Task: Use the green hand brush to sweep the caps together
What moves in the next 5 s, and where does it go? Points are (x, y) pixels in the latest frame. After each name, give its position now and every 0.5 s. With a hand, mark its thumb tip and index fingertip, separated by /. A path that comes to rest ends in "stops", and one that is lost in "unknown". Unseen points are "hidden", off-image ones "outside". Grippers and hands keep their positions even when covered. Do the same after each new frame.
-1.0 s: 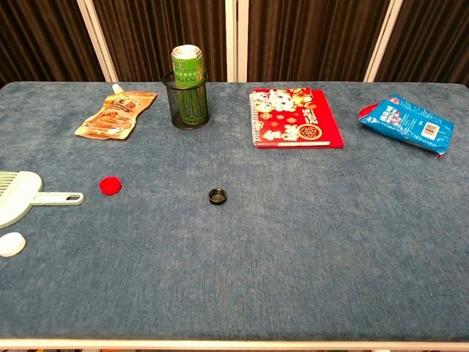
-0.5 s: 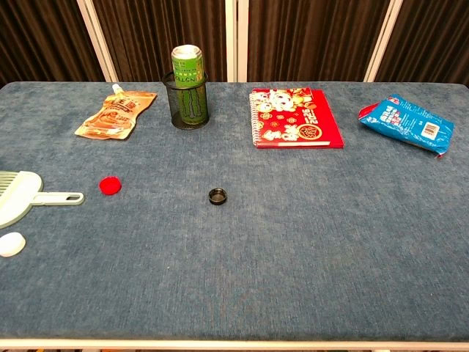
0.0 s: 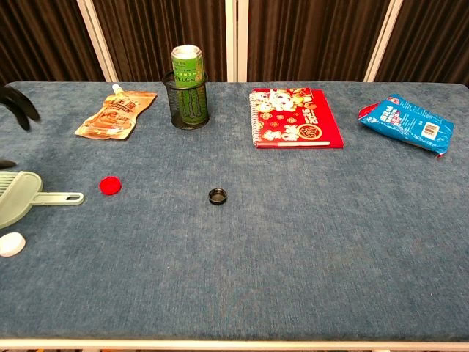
green hand brush: (9, 199) (9, 199) (8, 199) (8, 198) (6, 197) (1, 139) (1, 175) (16, 214) (79, 189) (136, 166) (73, 177)
white bottle cap: (12, 244) (12, 244) (12, 244) (12, 244) (12, 244) (12, 244) (12, 244) hidden hidden (71, 233) (71, 233)
red bottle cap: (110, 185) (110, 185) (110, 185) (110, 185) (110, 185) (110, 185) (110, 185) (110, 185) (110, 185) hidden (128, 182)
five-fingered robot hand: (15, 164)/(38, 119) (42, 212)/(61, 181) (41, 211)/(56, 187) (43, 208)/(58, 189) (41, 203)/(55, 185) outside (24, 174)/(20, 154) (51, 188)/(47, 169) (112, 166)/(108, 149) (165, 144)/(161, 128) (103, 149)/(98, 134)

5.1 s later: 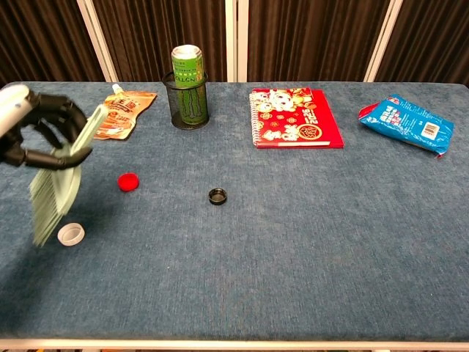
green hand brush: (61, 179) (70, 214) (126, 182) (153, 166) (143, 154) (170, 168) (208, 170) (204, 139) (102, 143) (89, 175) (89, 175)
white bottle cap: (71, 233) hidden hidden hidden (147, 194) (163, 198) (201, 208) (210, 208) stops
red bottle cap: (128, 182) (128, 182) hidden hidden (145, 178) (160, 180) hidden (218, 183) stops
five-fingered robot hand: (90, 150)/(85, 135) (103, 186)/(99, 169) (158, 161)/(154, 144) (183, 145)/(180, 129) (169, 128)/(168, 113) (198, 143)/(199, 127) (240, 146)/(239, 130) (231, 114)/(229, 98) (132, 133)/(137, 110) (108, 177)/(136, 124) outside

